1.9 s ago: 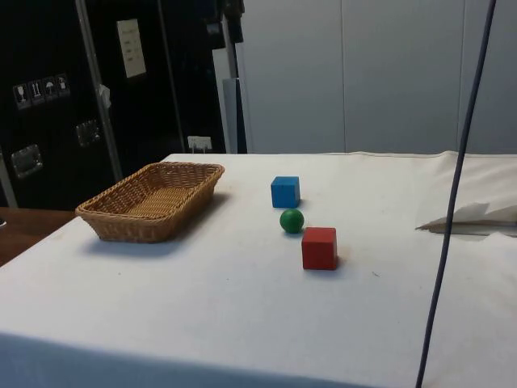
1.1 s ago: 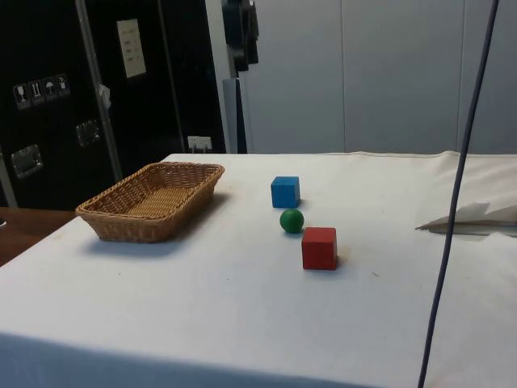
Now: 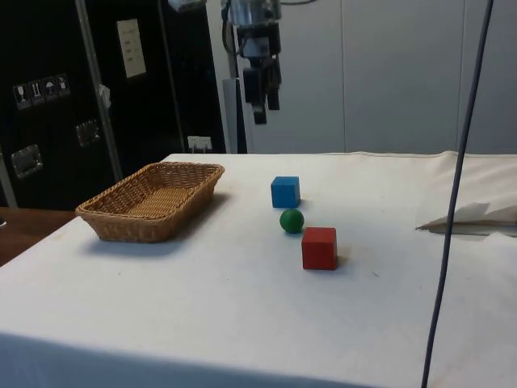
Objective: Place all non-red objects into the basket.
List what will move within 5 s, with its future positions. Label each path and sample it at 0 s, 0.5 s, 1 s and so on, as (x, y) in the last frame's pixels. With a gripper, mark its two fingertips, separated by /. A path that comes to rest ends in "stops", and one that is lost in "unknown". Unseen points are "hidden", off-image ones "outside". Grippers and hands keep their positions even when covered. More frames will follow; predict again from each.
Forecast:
blue cube: (285, 192) (285, 192) (285, 192) (285, 192) (285, 192) (285, 192) (281, 178) (275, 159) (264, 142) (249, 125) (227, 127)
black robot gripper: (260, 121)/(274, 108) (265, 143)/(277, 127) (270, 164)/(280, 146) (274, 177)/(282, 160) (278, 187)/(284, 172) (283, 198)/(286, 184) (279, 184)/(283, 172) (274, 165)/(278, 154) (262, 147)/(267, 137) (247, 130)/(252, 121) (224, 132)/(230, 122)

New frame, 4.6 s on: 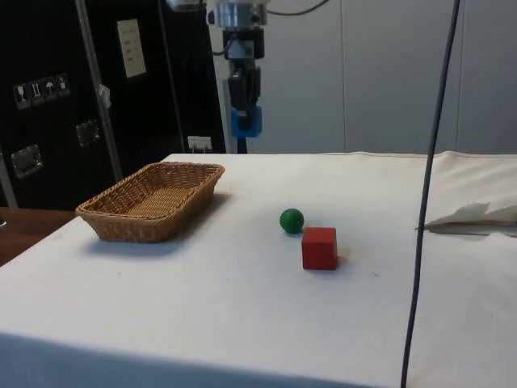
blue cube: (246, 122) (222, 128) (197, 134) (177, 149) (167, 169) (164, 188) (163, 195) stops
black robot gripper: (244, 127)/(250, 118) (219, 133)/(225, 124) (194, 139)/(201, 129) (173, 153)/(181, 143) (163, 174)/(171, 162) (159, 191)/(171, 177) (157, 185)/(175, 170) (159, 160)/(177, 148) (163, 137)/(180, 127) (177, 122)/(193, 113) (193, 113)/(207, 105)

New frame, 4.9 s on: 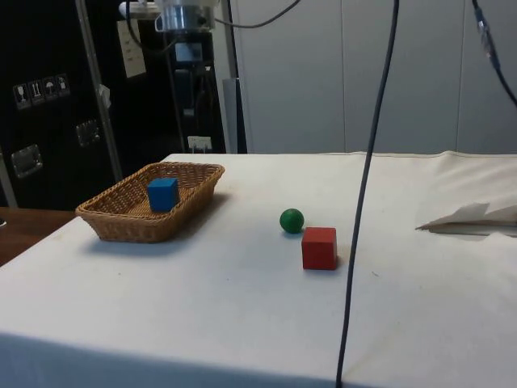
black robot gripper: (189, 113)/(204, 105) (208, 110)/(221, 105) (227, 108)/(239, 104) (252, 112)/(261, 106) (268, 119)/(275, 111) (273, 130)/(279, 121) (285, 153)/(289, 141) (290, 168)/(295, 153) (291, 182)/(295, 166) (290, 195)/(294, 176) (290, 206)/(294, 185)

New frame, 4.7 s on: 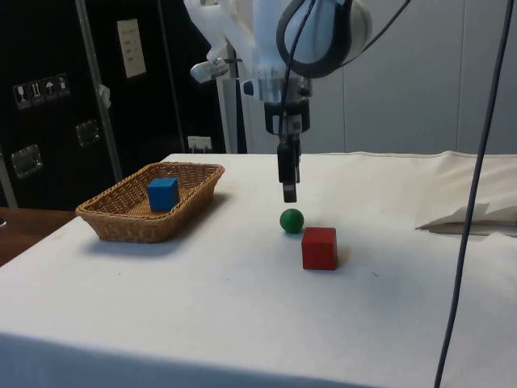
green ball: (292, 221) (292, 221) (292, 221) (292, 221) (292, 221) (291, 215) (285, 191) (273, 168) (243, 154) (216, 156) (189, 157)
black robot gripper: (290, 200)/(294, 180) (290, 210)/(295, 188) (291, 220)/(295, 196) (291, 230)/(296, 205) (291, 236)/(295, 214) (291, 229)/(293, 213) (285, 205)/(288, 191) (273, 181)/(276, 169) (242, 167)/(247, 156) (214, 169)/(220, 157) (186, 171)/(192, 159)

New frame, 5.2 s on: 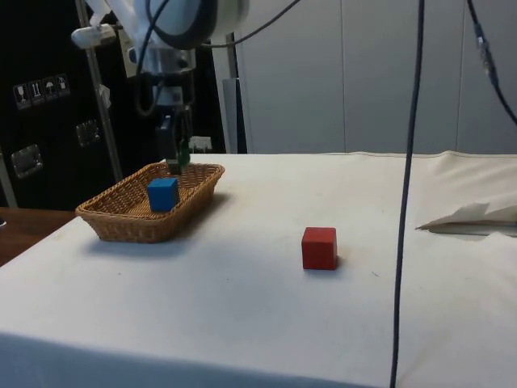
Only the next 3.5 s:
green ball: (178, 158) (154, 174) (156, 189) (158, 204) (159, 217) stops
black robot gripper: (174, 171)/(182, 160) (151, 188)/(159, 175) (148, 197)/(159, 180) (145, 206)/(158, 186) (143, 208)/(159, 186) (146, 182)/(164, 163) (149, 157)/(167, 142) (159, 138)/(176, 126)

